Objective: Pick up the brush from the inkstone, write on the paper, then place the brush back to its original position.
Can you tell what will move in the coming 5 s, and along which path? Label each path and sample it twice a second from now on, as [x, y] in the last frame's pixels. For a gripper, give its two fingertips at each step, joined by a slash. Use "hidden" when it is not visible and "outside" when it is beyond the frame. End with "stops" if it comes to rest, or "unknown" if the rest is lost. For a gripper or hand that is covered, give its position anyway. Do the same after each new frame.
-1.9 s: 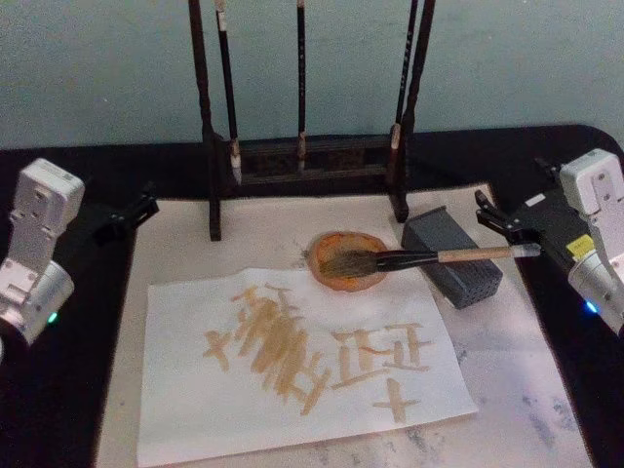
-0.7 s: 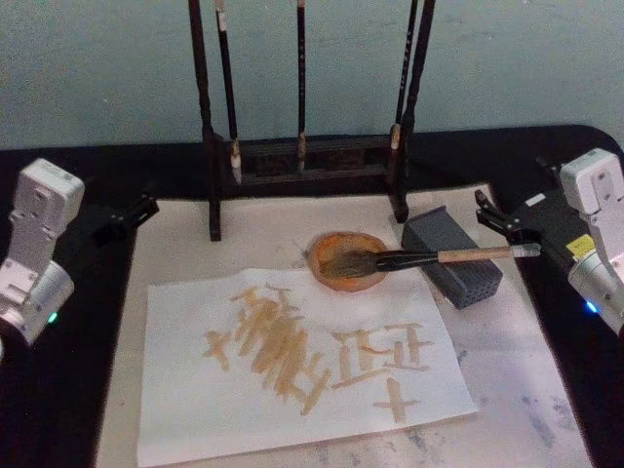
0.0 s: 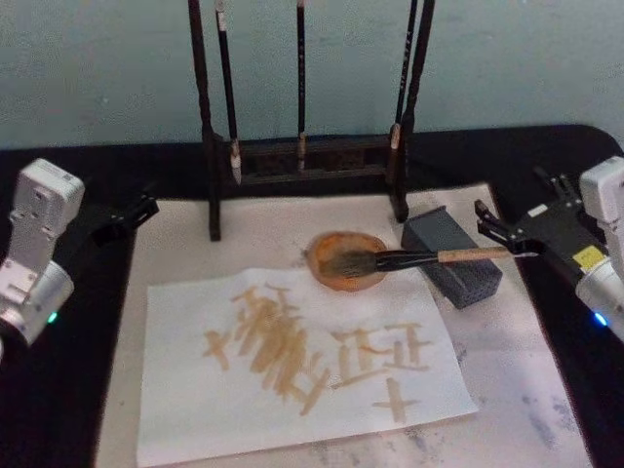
robot's right gripper: [480, 209]/[536, 179] [493, 238]/[549, 211] [499, 259]/[554, 235] [493, 263]/[541, 247] [491, 265]/[533, 256] [485, 260]/[523, 255] [480, 260]/[514, 257] [476, 259]/[509, 258] [474, 252]/[505, 251] [472, 251]/[504, 251] [477, 250]/[499, 249]

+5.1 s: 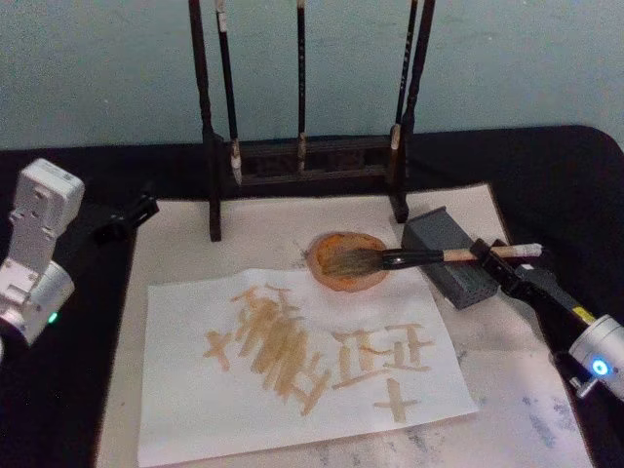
large calligraphy brush with wooden handle: [428, 256] [429, 255] [429, 255] [430, 253] [427, 247] [424, 239] [420, 232] [384, 248] [347, 265] [326, 282] [333, 292]
robot's right gripper: [479, 250]/[497, 249] [481, 250]/[496, 250] [481, 250]/[495, 250] [480, 245]/[490, 243] [478, 241]/[487, 239] [474, 230]/[481, 228] [456, 224]/[463, 221] [423, 222]/[430, 218] [370, 241]/[377, 234] [345, 273]/[350, 265] [354, 280]/[359, 271]

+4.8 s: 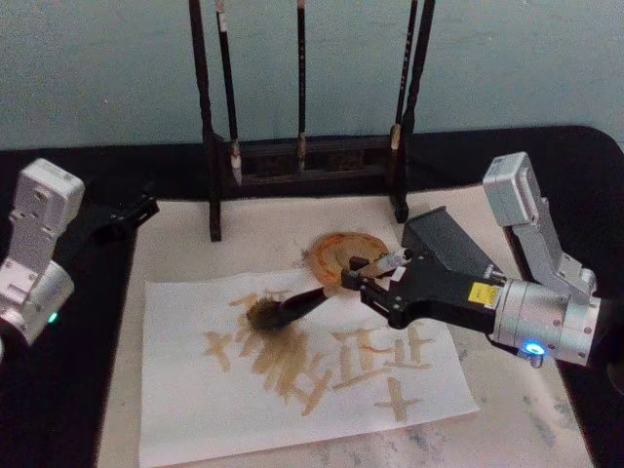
large calligraphy brush with wooden handle: [326, 291] [344, 293] [374, 290] [380, 272] [352, 299] [319, 339] [360, 331] [402, 306] [359, 292] [342, 313] [347, 327]
robot's right gripper: [347, 279]/[353, 270] [370, 280]/[376, 271] [406, 277]/[412, 269] [413, 260]/[419, 251] [356, 291]/[361, 280] [347, 328]/[352, 317] [391, 321]/[396, 311] [432, 298]/[437, 288] [389, 279]/[395, 268] [356, 308]/[361, 297] [378, 318]/[383, 308]

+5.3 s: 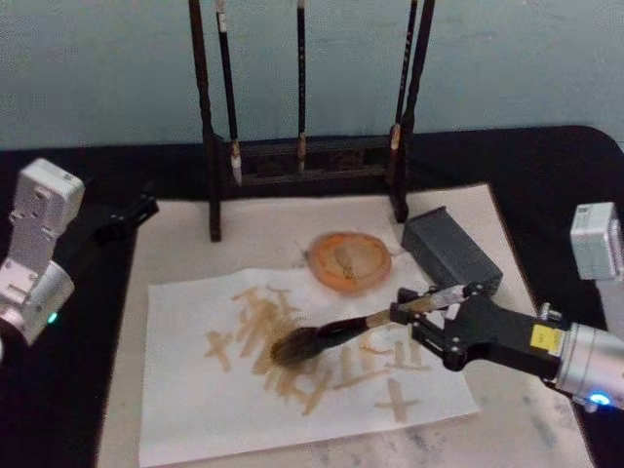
large calligraphy brush with wooden handle: [364, 323] [381, 290] [394, 254] [404, 219] [412, 202] [414, 202] [414, 204] [417, 206] [420, 209] [423, 211] [424, 217]
robot's right gripper: [395, 312]/[400, 303] [416, 291]/[421, 282] [427, 237]/[432, 229] [440, 197]/[444, 191] [447, 182]/[451, 177] [449, 184]/[453, 180] [450, 184]/[454, 181] [452, 188]/[456, 185] [457, 188]/[460, 184] [458, 188]/[462, 185] [462, 199]/[465, 196]

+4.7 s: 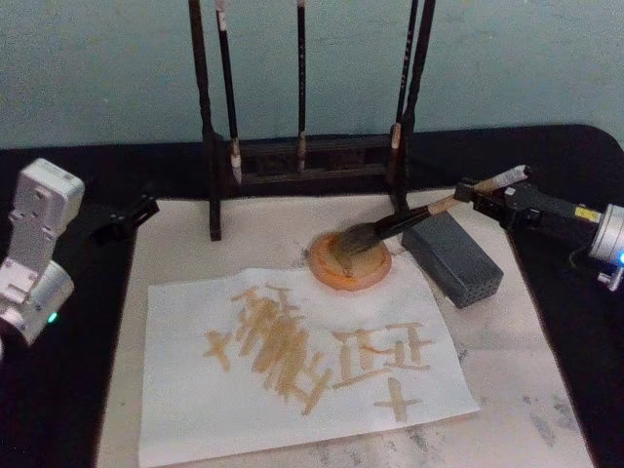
large calligraphy brush with wooden handle: [424, 213] [424, 220] [424, 222] [426, 219] [427, 218] [427, 217] [429, 219] [430, 230] [428, 248] [426, 258] [426, 258]
robot's right gripper: [461, 193]/[464, 189] [461, 204]/[464, 201] [461, 208]/[465, 205] [464, 205]/[467, 202] [464, 204]/[468, 201] [458, 207]/[470, 197] [466, 204]/[487, 187] [478, 211]/[501, 194] [493, 216]/[518, 199] [505, 212]/[532, 194] [504, 210]/[534, 185]

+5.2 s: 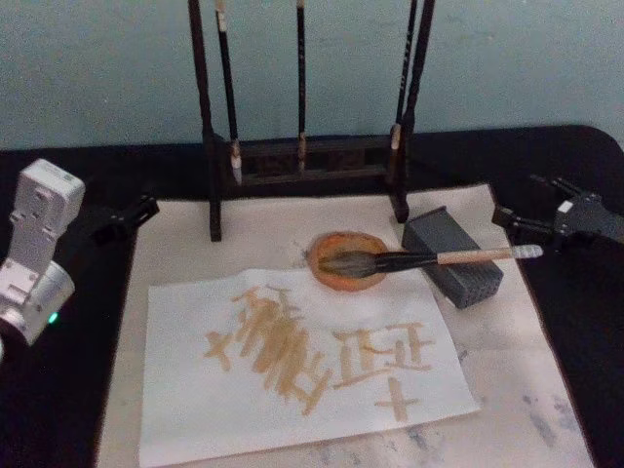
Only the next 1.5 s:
robot's right gripper: [496, 216]/[528, 185] [448, 249]/[480, 201] [398, 291]/[426, 232] [366, 320]/[391, 258]

